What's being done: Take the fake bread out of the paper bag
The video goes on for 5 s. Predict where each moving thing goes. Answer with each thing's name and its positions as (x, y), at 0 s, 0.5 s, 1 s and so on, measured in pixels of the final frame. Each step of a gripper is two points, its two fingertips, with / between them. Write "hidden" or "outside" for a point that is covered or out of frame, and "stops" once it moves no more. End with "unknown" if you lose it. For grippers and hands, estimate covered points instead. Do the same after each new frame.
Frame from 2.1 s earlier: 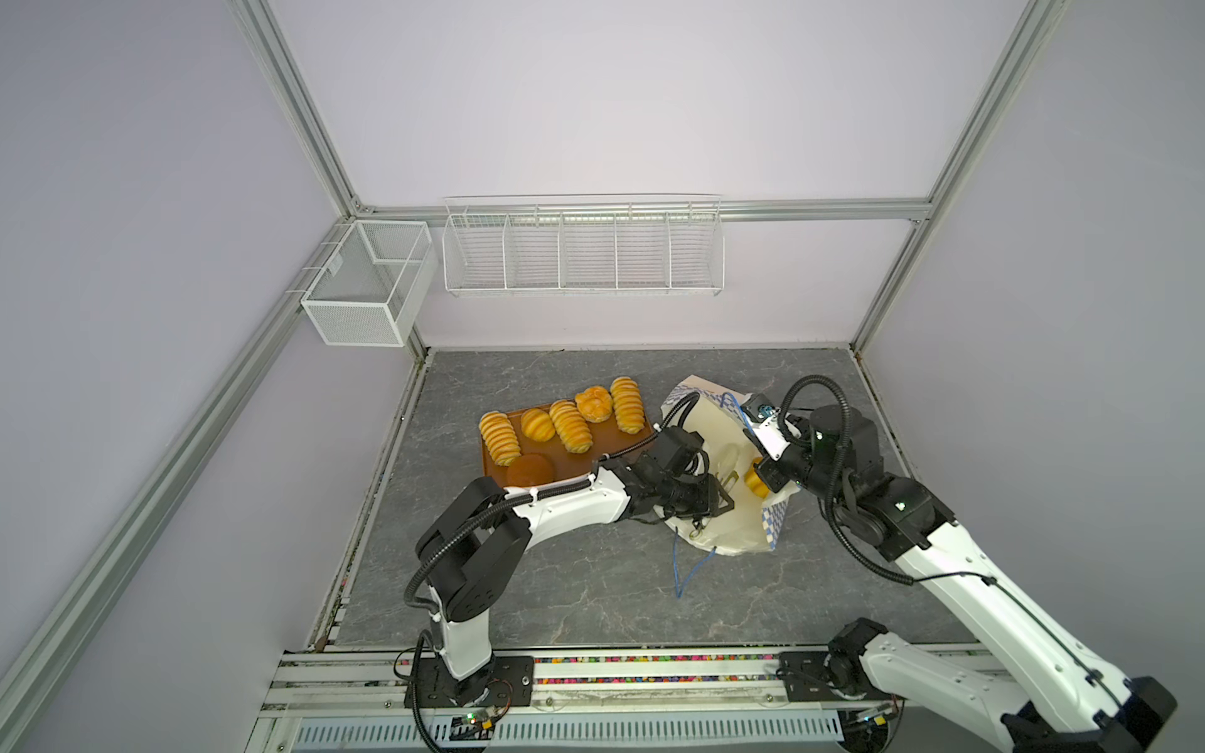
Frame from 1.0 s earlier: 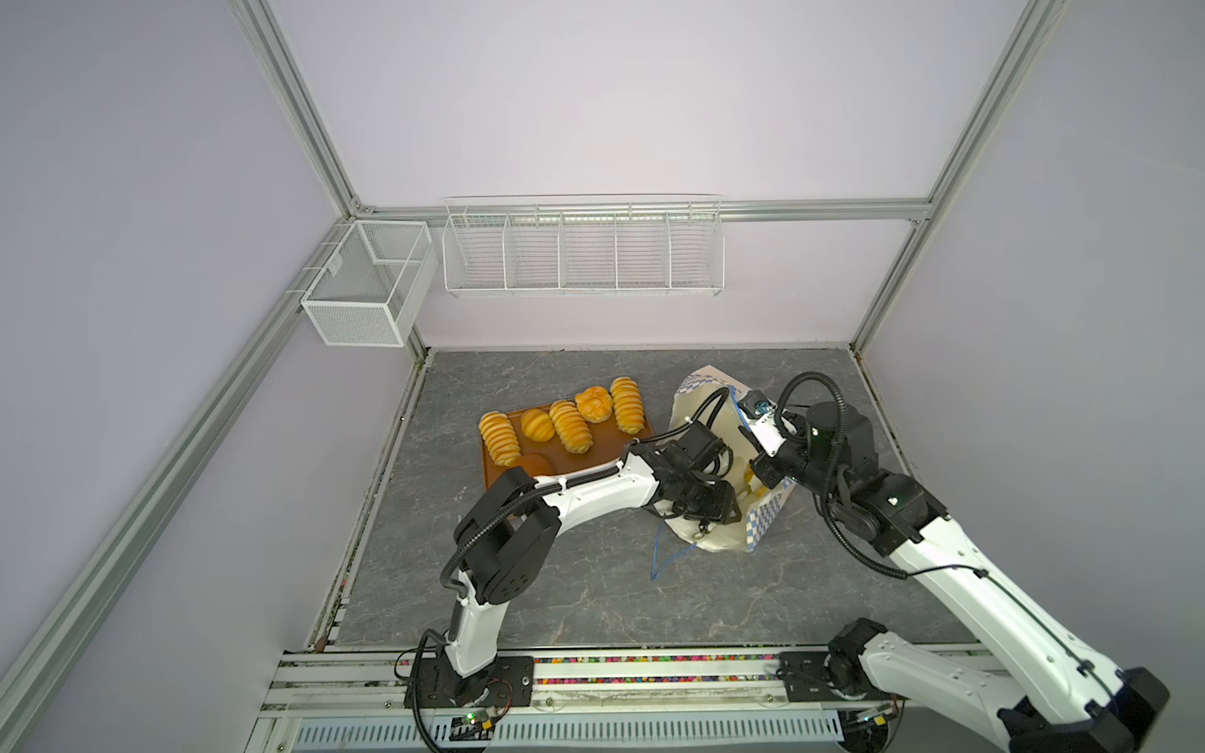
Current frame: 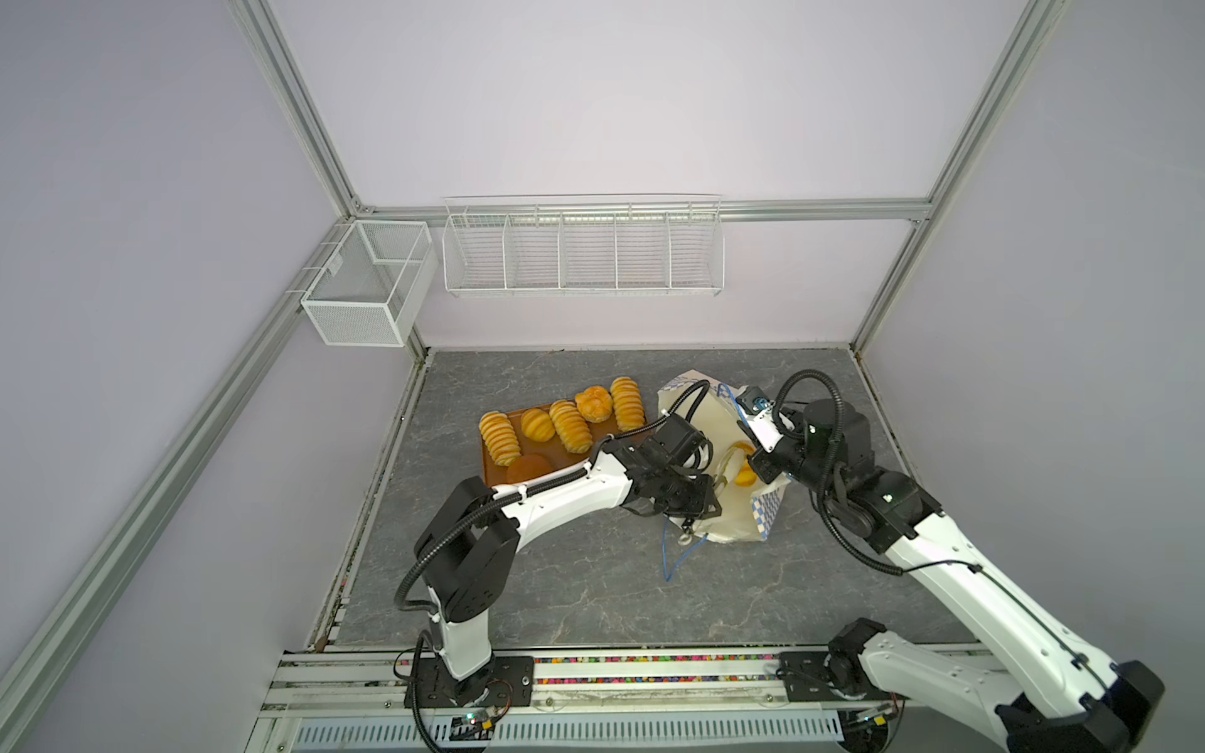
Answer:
checkered paper bag: (730, 456) (734, 444) (731, 431) (726, 413) (730, 404) stops
small striped bread roll: (746, 465) (727, 435) (701, 421) (662, 369) (602, 325) (578, 359) (582, 427) (604, 448) (610, 452) stops
metal tongs with white tips: (714, 495) (693, 474) (670, 469) (633, 433) (582, 403) (565, 427) (569, 474) (589, 486) (592, 482) (591, 474) (586, 459)
robot's left gripper: (708, 512)/(719, 513) (690, 494)/(700, 495) (662, 495)/(673, 497) (638, 452)/(650, 455) (569, 419)/(582, 421) (556, 445)/(568, 445) (568, 492)/(579, 491) (589, 504)/(599, 502) (594, 499)/(604, 497) (587, 500)/(604, 497) (582, 477)/(596, 476)
robot's right gripper: (739, 423)/(740, 422) (738, 419)/(740, 418) (753, 396)/(755, 396) (756, 363)/(757, 362) (767, 362)/(775, 360) (780, 338)/(818, 334) (793, 341)/(835, 337) (807, 424)/(851, 422) (795, 455)/(835, 455) stops

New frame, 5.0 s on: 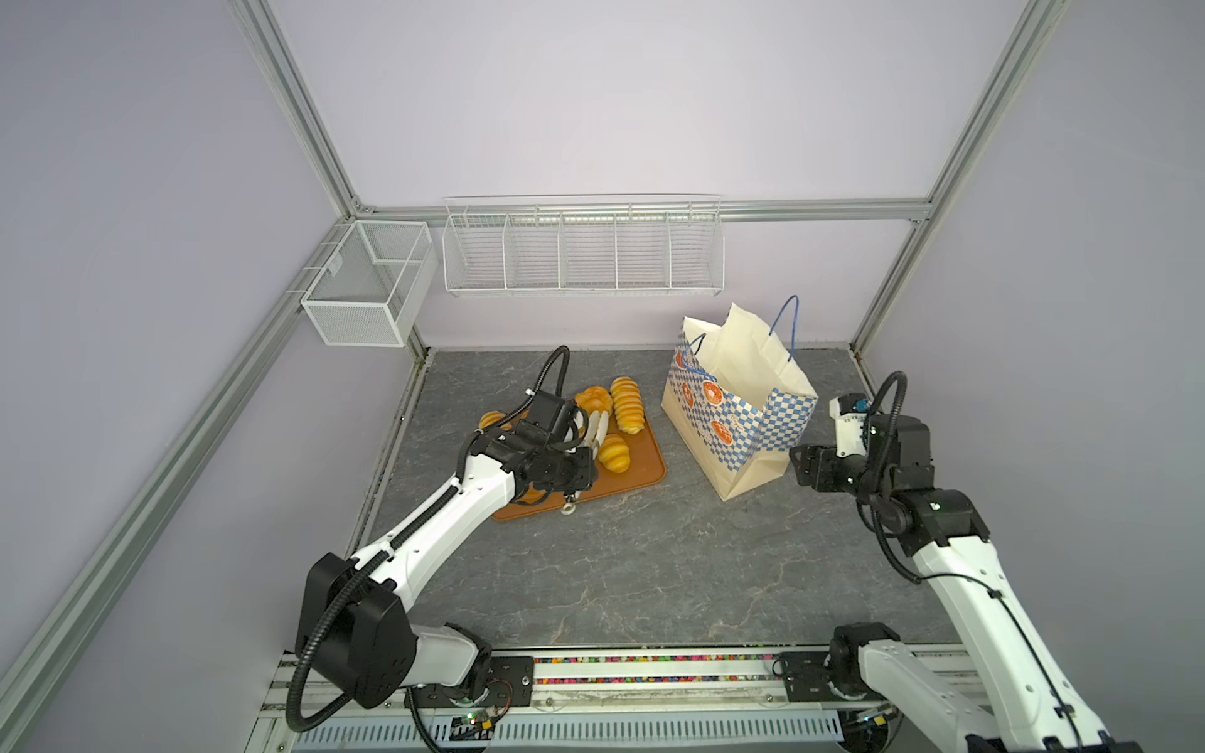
metal tongs with white tips: (586, 459) (621, 469) (649, 503) (674, 534) stops
robot's left gripper: (582, 477)/(596, 476) (620, 486)/(631, 488) (665, 536)/(676, 541) (644, 522)/(684, 548) (578, 441)/(628, 460) (428, 448)/(481, 430) (429, 486)/(480, 468) (440, 467)/(489, 453) (446, 460)/(492, 446) stops
robot's right gripper: (792, 452)/(831, 452) (798, 462)/(838, 464) (801, 472)/(851, 479) (824, 472)/(872, 484) (852, 469)/(902, 489) (847, 456)/(892, 475) (821, 458)/(863, 471) (804, 448)/(847, 456) (795, 447)/(837, 451) stops

